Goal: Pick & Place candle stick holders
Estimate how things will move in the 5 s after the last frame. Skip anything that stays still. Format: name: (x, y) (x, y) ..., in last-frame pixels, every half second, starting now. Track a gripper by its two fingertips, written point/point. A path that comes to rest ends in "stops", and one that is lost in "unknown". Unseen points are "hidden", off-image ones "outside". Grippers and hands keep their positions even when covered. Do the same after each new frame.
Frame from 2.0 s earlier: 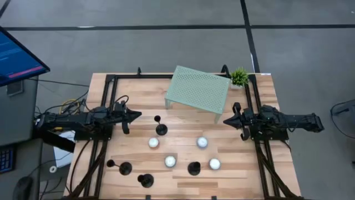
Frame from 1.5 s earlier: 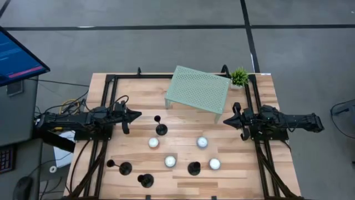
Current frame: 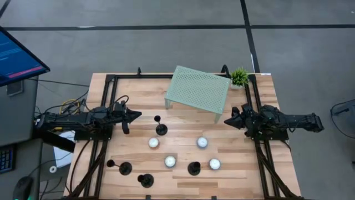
left gripper: (142, 113)/(142, 114) (142, 113)/(142, 114) (142, 113)/(142, 114) (142, 113)/(142, 114) (141, 110)/(141, 111) (134, 98)/(134, 99) (155, 108)/(156, 113) (148, 98)/(148, 106) (130, 125)/(131, 131) (119, 150)/(120, 157) (112, 164)/(107, 171)
right gripper: (224, 121)/(224, 122) (241, 118)/(241, 119) (226, 135)/(227, 136) (226, 159)/(227, 160) (224, 167)/(225, 169) (222, 167)/(224, 171) (220, 164)/(222, 169) (219, 162)/(220, 167) (216, 159)/(217, 163) (214, 156)/(215, 160) (214, 155)/(215, 159)

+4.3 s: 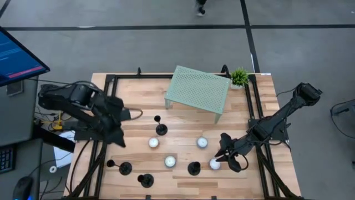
left gripper: (123, 141)/(125, 147) (113, 164)/(111, 172) (111, 164)/(101, 171) (113, 165)/(102, 171) (114, 166)/(102, 173) (112, 171)/(98, 179) (114, 172)/(101, 179) (115, 171)/(102, 179) (114, 169)/(101, 177) (115, 169)/(102, 177) (115, 169)/(104, 175)

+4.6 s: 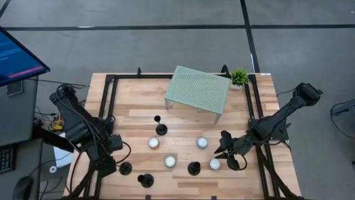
tall black candlestick holder: (120, 167) (120, 167) (120, 167) (120, 167) (120, 167) (120, 167) (127, 165) (136, 158) (149, 145) (165, 135) (169, 128)
left gripper: (115, 169)/(102, 177) (115, 168)/(104, 175) (116, 167)/(106, 174) (116, 166)/(108, 172) (115, 166)/(110, 170) (114, 165)/(112, 168) (120, 159)/(118, 162) (127, 152)/(125, 154) (140, 139)/(138, 141) (154, 129)/(153, 132) (157, 124)/(157, 126)
right gripper: (214, 153)/(215, 158) (214, 153)/(215, 158) (214, 152)/(215, 157) (214, 152)/(215, 157) (214, 152)/(215, 157) (214, 152)/(215, 157) (211, 148)/(212, 153) (209, 139)/(209, 144) (207, 124)/(208, 129) (194, 116)/(194, 124) (180, 116)/(181, 126)

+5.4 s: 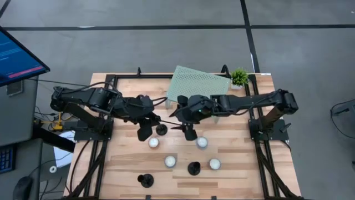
tall black candlestick holder: (171, 123) (172, 122) (176, 114) (186, 92) (188, 60) (181, 56) (181, 57) stops
left gripper: (160, 119)/(160, 122) (161, 118)/(161, 122) (161, 115)/(162, 122) (159, 107)/(161, 118) (154, 92)/(155, 100) (153, 88)/(154, 95) stops
right gripper: (169, 117)/(170, 128) (170, 119)/(170, 125) (174, 114)/(174, 116) (182, 91)/(182, 93) (183, 59)/(183, 61) (178, 54)/(178, 55) (178, 54)/(177, 56) (178, 55)/(177, 57) (179, 55)/(176, 59) (180, 55)/(175, 60) (183, 55)/(176, 61)

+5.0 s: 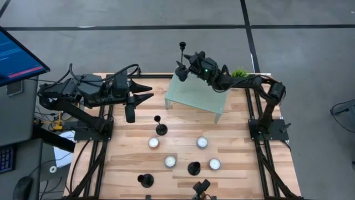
medium black candlestick holder: (194, 168) (194, 168) (194, 168) (194, 168) (194, 168) (194, 168) (195, 156) (195, 134) (196, 113) (189, 91) (181, 79)
right gripper: (183, 55)/(176, 61) (195, 61)/(189, 69) (223, 95)/(219, 104) (219, 138)/(218, 148) (209, 150)/(210, 161) (197, 155)/(201, 167) (192, 146)/(196, 156) (193, 127)/(195, 134) (193, 109)/(194, 112) (186, 88)/(186, 90) (178, 76)/(177, 78)

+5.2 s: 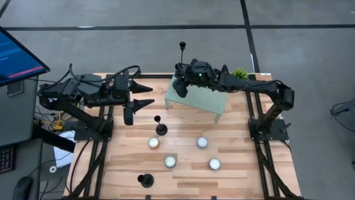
medium black candlestick holder: (179, 77) (186, 76) (193, 67) stops
right gripper: (175, 74)/(174, 76) (180, 71)/(180, 73) (189, 64)/(189, 65) (192, 60)/(192, 62) (192, 62)/(191, 63) (192, 63)/(191, 65) (194, 60)/(191, 65) (208, 61)/(203, 69) (203, 94)/(202, 104) (180, 124)/(179, 134) (163, 125)/(161, 134)

